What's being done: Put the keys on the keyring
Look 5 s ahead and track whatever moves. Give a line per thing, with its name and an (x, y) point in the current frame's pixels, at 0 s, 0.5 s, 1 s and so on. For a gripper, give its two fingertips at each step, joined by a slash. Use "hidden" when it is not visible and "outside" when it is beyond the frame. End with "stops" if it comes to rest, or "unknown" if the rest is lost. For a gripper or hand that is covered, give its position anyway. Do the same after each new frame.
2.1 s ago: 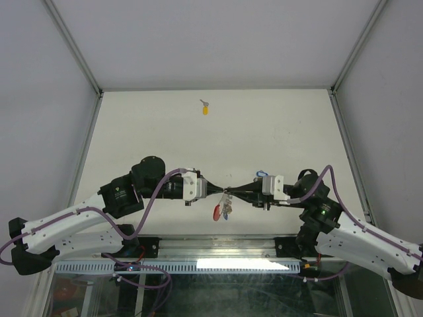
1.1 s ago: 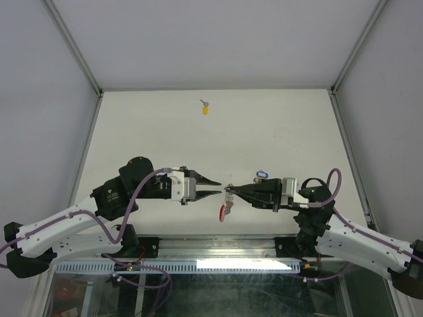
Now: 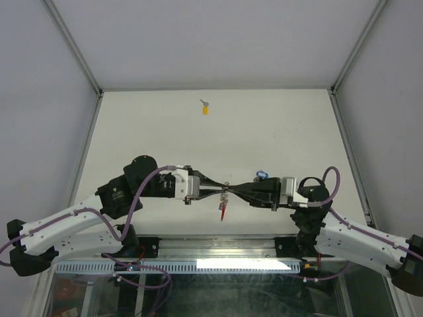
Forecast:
metal keyring with red handle and keys: (224, 201) (225, 201) (224, 200) (222, 201) (222, 201) (220, 198) (219, 195) (218, 192) (218, 186) (218, 179) (216, 180)
robot's left gripper: (226, 187)/(226, 191) (226, 188)/(226, 189) (224, 186)/(224, 187) (223, 188)/(223, 189) (222, 188)/(222, 189) (221, 184)/(221, 185) (217, 177)/(217, 178) (218, 176)/(218, 177) (215, 169)/(215, 170) (213, 165)/(213, 165) (212, 165)/(213, 166)
robot's right gripper: (225, 187)/(225, 187) (224, 187)/(224, 187) (227, 192)/(228, 184) (226, 190)/(227, 182) (225, 191)/(225, 185) (229, 179)/(232, 174) (240, 175)/(246, 168) (256, 168)/(266, 169) (258, 176)/(268, 179) (258, 177)/(265, 180) (259, 178)/(264, 180)

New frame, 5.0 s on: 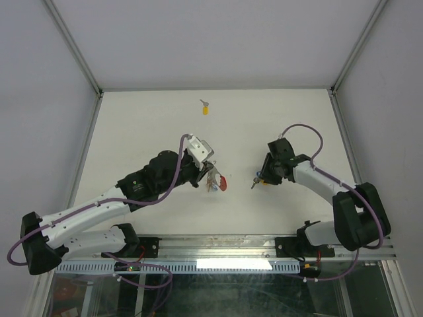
key with yellow tag: (260, 182) (260, 182) (259, 182) (258, 182) (258, 182) (258, 182) (257, 181) (256, 176) (251, 166) (237, 165) (231, 165)
robot's left gripper: (212, 165)/(213, 166) (213, 166)/(213, 167) (213, 167)/(214, 167) (213, 168)/(214, 169) (214, 168)/(215, 169) (215, 168)/(215, 169) (215, 168)/(215, 168) (215, 168)/(215, 169) (218, 167)/(218, 168) (220, 167)/(221, 168) (221, 168)/(222, 169)
robot's right gripper: (259, 178)/(264, 180) (260, 176)/(263, 178) (259, 176)/(261, 177) (258, 176)/(260, 177) (258, 176)/(260, 177) (257, 177)/(259, 178) (257, 177)/(257, 177) (257, 170)/(257, 170) (252, 162)/(252, 162) (237, 161)/(237, 161) (229, 164)/(229, 164)

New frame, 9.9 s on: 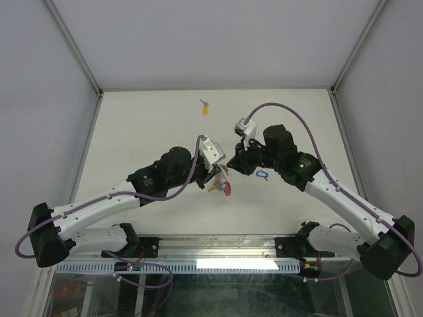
metal keyring with red handle and keys: (223, 182) (223, 182) (223, 187) (228, 194) (227, 196) (226, 197) (233, 194) (234, 194) (232, 194) stops
key with yellow tag: (227, 168) (223, 169) (223, 174) (228, 182) (229, 184) (231, 187) (235, 184) stops
robot's left gripper: (221, 170)/(221, 170) (221, 170)/(221, 170) (221, 173)/(222, 174) (225, 181)/(226, 182) (226, 183)/(226, 184) (226, 184)/(226, 185) (225, 178)/(227, 185) (225, 171)/(228, 179) (228, 171)/(230, 179) (231, 175)/(232, 179) (232, 177)/(232, 178)
robot's right gripper: (227, 164)/(228, 163) (228, 165)/(231, 160) (233, 176)/(235, 168) (229, 179)/(229, 173) (229, 185)/(229, 180) (228, 184)/(228, 184) (233, 180)/(233, 180) (237, 181)/(237, 181) (235, 179)/(235, 179) stops

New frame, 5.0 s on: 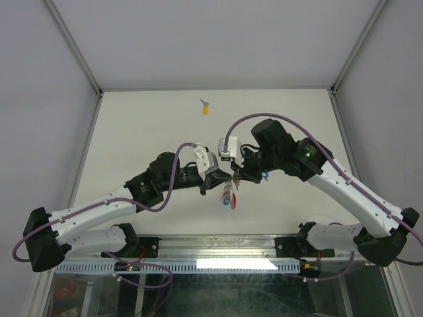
metal keyring with red handle and keys: (230, 193) (230, 196) (226, 198) (221, 195) (222, 196) (223, 198) (223, 199) (222, 200) (226, 197) (228, 182) (228, 179)
key with yellow tag: (237, 183) (234, 185) (227, 188) (222, 187) (223, 188) (224, 190) (224, 192) (225, 191) (229, 187) (235, 173) (237, 169)
robot's left gripper: (232, 177)/(232, 178) (232, 178)/(233, 179) (228, 182)/(228, 183) (223, 176)/(224, 177) (224, 177)/(225, 178) (226, 182)/(226, 183) (226, 182)/(226, 183) (226, 183)/(226, 183) (220, 167)/(225, 176) (216, 159)/(228, 178) (216, 153)/(231, 173)
robot's right gripper: (234, 177)/(234, 177) (234, 179)/(234, 178) (232, 174)/(234, 168) (233, 174)/(237, 171) (230, 184)/(232, 178) (225, 186)/(226, 181) (225, 187)/(225, 185) (224, 187)/(224, 187) (228, 182)/(228, 182) (233, 167)/(233, 167) (234, 161)/(234, 161)

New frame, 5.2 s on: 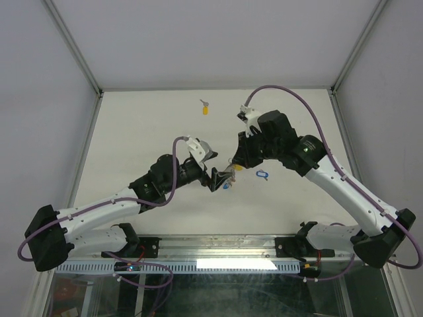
metal keyring with red handle and keys: (228, 177) (227, 178) (228, 177) (230, 180) (233, 185) (236, 190) (235, 191) (231, 191) (229, 189) (229, 189) (225, 192)
key with yellow tag: (237, 168) (238, 167) (238, 166) (239, 168) (240, 171) (240, 174) (237, 174) (234, 174) (234, 175) (232, 176) (227, 183)
robot's left gripper: (218, 154)/(232, 173) (223, 159)/(232, 174) (220, 157)/(230, 173) (223, 160)/(228, 169) (221, 160)/(228, 177) (229, 175)/(230, 185) (231, 177)/(231, 183) (231, 175)/(232, 180) (231, 175)/(231, 176) (230, 175)/(230, 176) (222, 182)/(222, 183)
robot's right gripper: (233, 161)/(233, 161) (232, 159)/(232, 159) (235, 160)/(235, 160) (236, 163)/(236, 163) (241, 172)/(241, 172) (238, 174)/(238, 174) (234, 173)/(234, 173) (232, 173)/(232, 173) (232, 173)/(232, 173) (230, 177)/(230, 169) (233, 174)/(235, 170)

